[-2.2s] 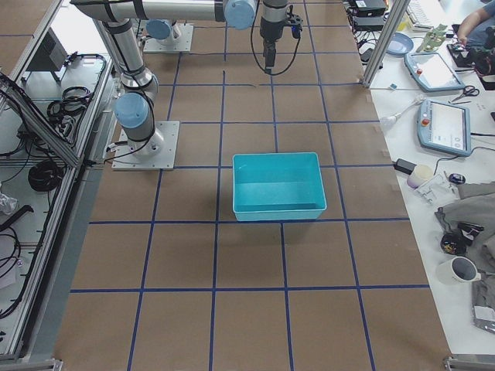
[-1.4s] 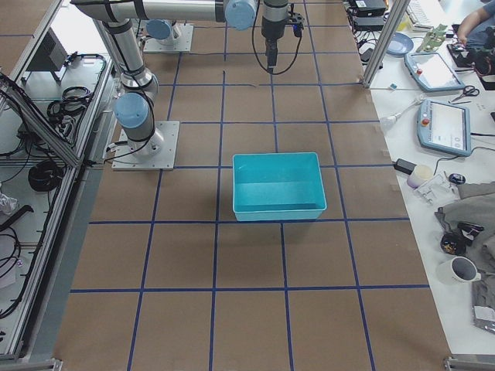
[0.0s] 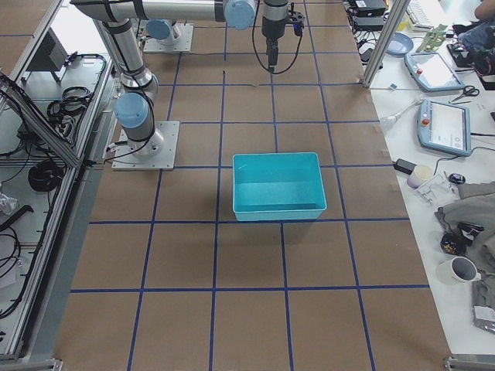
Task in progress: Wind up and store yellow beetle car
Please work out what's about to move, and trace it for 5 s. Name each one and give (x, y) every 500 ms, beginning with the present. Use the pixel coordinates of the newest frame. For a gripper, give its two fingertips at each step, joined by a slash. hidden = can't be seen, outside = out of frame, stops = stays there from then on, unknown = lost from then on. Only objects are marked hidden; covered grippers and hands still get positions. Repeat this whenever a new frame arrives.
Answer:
robot's left gripper: outside outside outside outside outside (292, 5)/(277, 9) (285, 17)/(271, 19) (282, 24)/(268, 24) (279, 29)/(266, 29) (281, 33)/(269, 33) (279, 34)/(271, 35)

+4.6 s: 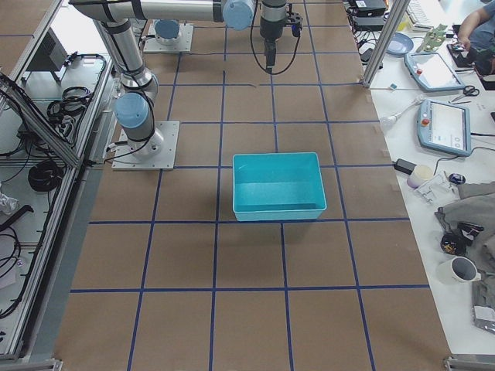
robot's left gripper: (281, 34)/(269, 34) (278, 34)/(271, 34) (278, 32)/(271, 32) (277, 29)/(270, 29) (276, 27)/(269, 27) (275, 23)/(268, 24) (275, 23)/(268, 23) (277, 25)/(270, 25) (279, 34)/(272, 34) stops

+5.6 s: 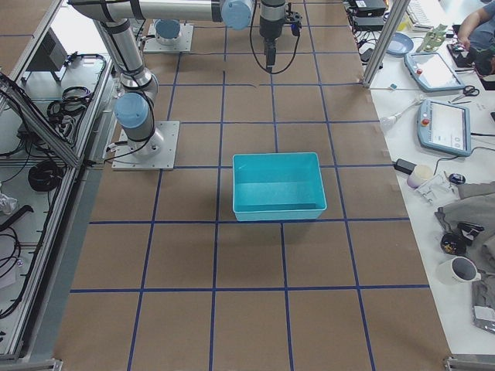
yellow beetle toy car: hidden hidden hidden hidden hidden hidden hidden (277, 76) (279, 90) (280, 104) (281, 107)
robot's left gripper: (278, 34)/(271, 35) (277, 32)/(270, 32) (276, 30)/(269, 30) (275, 28)/(268, 29) (275, 27)/(267, 28) (278, 25)/(264, 25) (278, 25)/(264, 25) (278, 25)/(264, 25) (279, 25)/(264, 25) (281, 21)/(267, 23) (288, 8)/(275, 15)
robot's right gripper: (267, 56)/(269, 72) (267, 56)/(269, 72) (267, 56)/(269, 71) (267, 56)/(268, 72) (267, 56)/(268, 72) (267, 56)/(268, 72) (267, 56)/(268, 72) (267, 57)/(269, 73) (268, 60)/(269, 75) (273, 69)/(285, 83) (277, 89)/(295, 97)

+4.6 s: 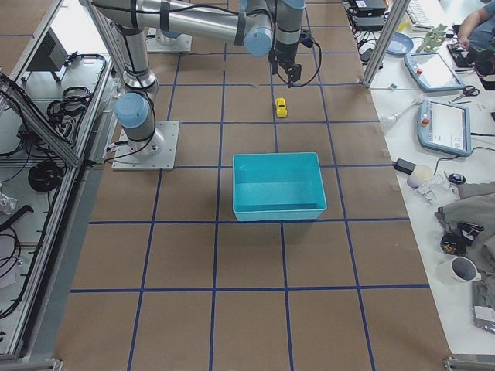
yellow beetle toy car: (281, 107) (281, 107) (281, 107) (281, 107) (281, 107) (281, 107) (282, 104) (286, 121) (289, 138) (286, 156) (278, 176)
robot's left gripper: (284, 18)/(269, 21) (288, 5)/(275, 12) outside outside outside outside outside stops
robot's right gripper: (275, 75)/(289, 87) (276, 91)/(295, 98) (273, 95)/(292, 97) (271, 103)/(289, 104) (270, 103)/(289, 104) (271, 105)/(287, 106) (277, 105)/(286, 105) (285, 97)/(294, 98) (288, 126)/(299, 127) (278, 159)/(290, 160) (266, 180)/(276, 181)

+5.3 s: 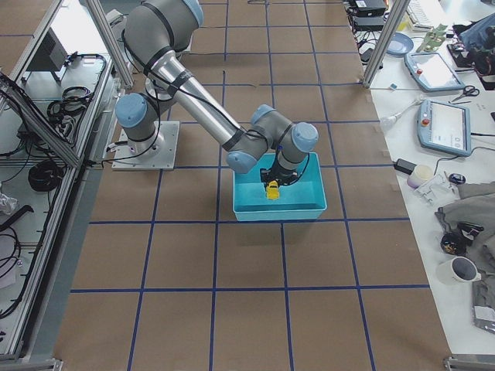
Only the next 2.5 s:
robot's right gripper: (265, 186)/(276, 186) (262, 184)/(276, 186) (260, 165)/(283, 173) (260, 125)/(272, 143) (267, 84)/(268, 102) (264, 61)/(261, 76)

